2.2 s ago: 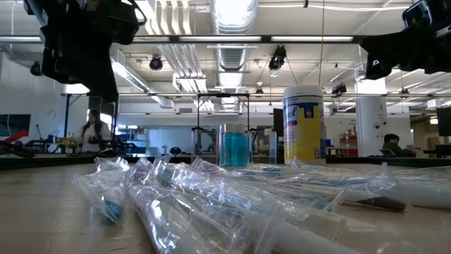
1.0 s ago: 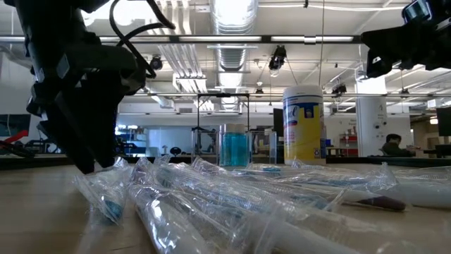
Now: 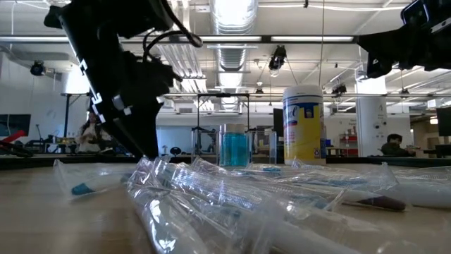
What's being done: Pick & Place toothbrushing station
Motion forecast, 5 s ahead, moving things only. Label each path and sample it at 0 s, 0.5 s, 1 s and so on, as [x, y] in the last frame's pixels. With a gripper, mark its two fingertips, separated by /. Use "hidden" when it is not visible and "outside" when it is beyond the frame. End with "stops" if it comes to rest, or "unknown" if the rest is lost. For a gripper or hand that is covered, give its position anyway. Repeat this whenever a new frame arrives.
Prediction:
wrapped blue and white toothbrush: [105, 180] [105, 180] [108, 179] [111, 177] [115, 159] [118, 116] [121, 73] [131, 62] [149, 69] [176, 91] [202, 113]
robot's left gripper: [146, 160]/[160, 163] [135, 145]/[153, 139] [134, 167]/[154, 167] [150, 183]/[165, 191] [162, 174]/[166, 177] [183, 107]/[183, 107] [145, 30]/[145, 30] [120, 45]/[120, 45] [160, 9]/[160, 9] [203, 49]/[203, 49] [220, 79]/[220, 79]
robot's right gripper: [358, 41]/[358, 41] [358, 44]/[357, 45] [357, 45]/[357, 45] [357, 46]/[356, 47] [354, 50]/[354, 51] [354, 50]/[354, 50] [354, 50]/[354, 50] [354, 50]/[354, 50] [354, 50]/[354, 50] [353, 53]/[353, 53] [353, 54]/[353, 54]

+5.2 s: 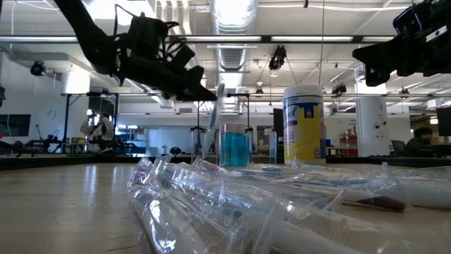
wrapped blue and white toothbrush: [213, 121] [213, 125] [212, 130] stops
robot's left gripper: [219, 95]/[219, 95] [212, 113]/[212, 113] [209, 107]/[213, 105] [173, 38]/[172, 31] [129, 26]/[128, 26] [124, 56]/[124, 56] [124, 71]/[124, 71] [127, 75]/[127, 75] [120, 64]/[120, 64] [121, 62]/[120, 61] [133, 53]/[133, 52]
robot's right gripper: [353, 54]/[353, 54] [353, 55]/[353, 55] [353, 55]/[353, 55] [353, 56]/[352, 56] [353, 56]/[352, 56] [353, 54]/[352, 54] [351, 60]/[351, 60] [351, 59]/[350, 60] [351, 62]/[351, 63] [351, 63]/[351, 63] [347, 56]/[347, 56]

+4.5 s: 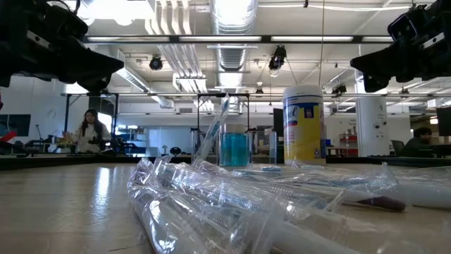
wrapped blue and white toothbrush: [366, 174] [366, 174] [366, 174] [366, 174] [366, 174] [366, 174] [366, 173] [353, 121] [351, 43] [372, 32] [368, 33]
robot's left gripper: [121, 62]/[120, 61] [133, 53]/[133, 52] [135, 76]/[135, 75] [136, 82]/[135, 81] [135, 85]/[135, 84] stops
robot's right gripper: [351, 63]/[351, 63] [347, 56]/[347, 56] [335, 99]/[335, 99] [353, 137]/[348, 144] [343, 155]/[335, 162] [342, 196]/[335, 195] [338, 188]/[334, 187] [301, 113]/[301, 113] outside outside [377, 10]/[376, 10]

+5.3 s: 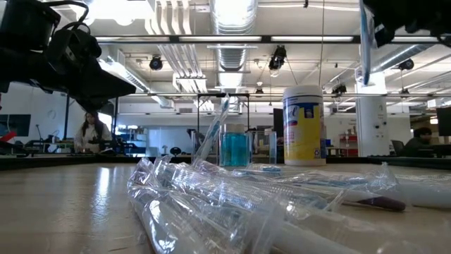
wrapped blue and white toothbrush: [366, 34] [312, 9] [265, 27] [256, 76] [257, 114] [257, 122] [254, 124] [252, 126] stops
robot's right gripper: outside outside [258, 0]/[258, 1] [251, 56]/[251, 56] [251, 96]/[251, 96] [250, 107]/[250, 108] [251, 102]/[253, 105] [288, 44]/[289, 50] [342, 53]/[342, 54] [347, 66]/[347, 67] [346, 77]/[346, 77]

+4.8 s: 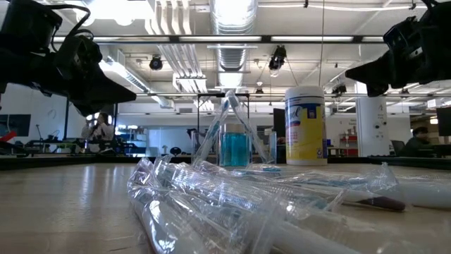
wrapped blue and white toothbrush: [304, 177] [304, 177] [304, 177] [304, 177] [304, 177] [304, 177] [304, 177] [304, 177] [304, 177] [306, 175] [315, 166]
robot's right gripper: [346, 74]/[346, 74] [346, 78]/[346, 78] [351, 66]/[350, 67] [340, 60]/[340, 60] [307, 76]/[306, 78] [277, 71]/[274, 89] [292, 154]/[287, 158] [287, 149]/[284, 152] [285, 153]/[282, 153] [283, 174]/[281, 173] [287, 182]/[286, 181]

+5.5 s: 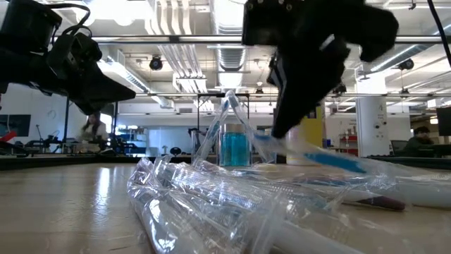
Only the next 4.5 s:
wrapped blue and white toothbrush: [324, 157] [268, 160] [211, 162] [165, 164] [165, 164] [164, 164] [208, 130] [283, 73] [358, 17] [380, 18]
wrapped purple and white toothbrush: [162, 212] [158, 212] [154, 213] [151, 213] stops
robot's right gripper: [274, 138]/[274, 138] outside outside [272, 53]/[262, 58] [213, 130]/[188, 132] [209, 170]/[193, 168] [204, 148]/[204, 148] outside outside [378, 1]/[378, 1]

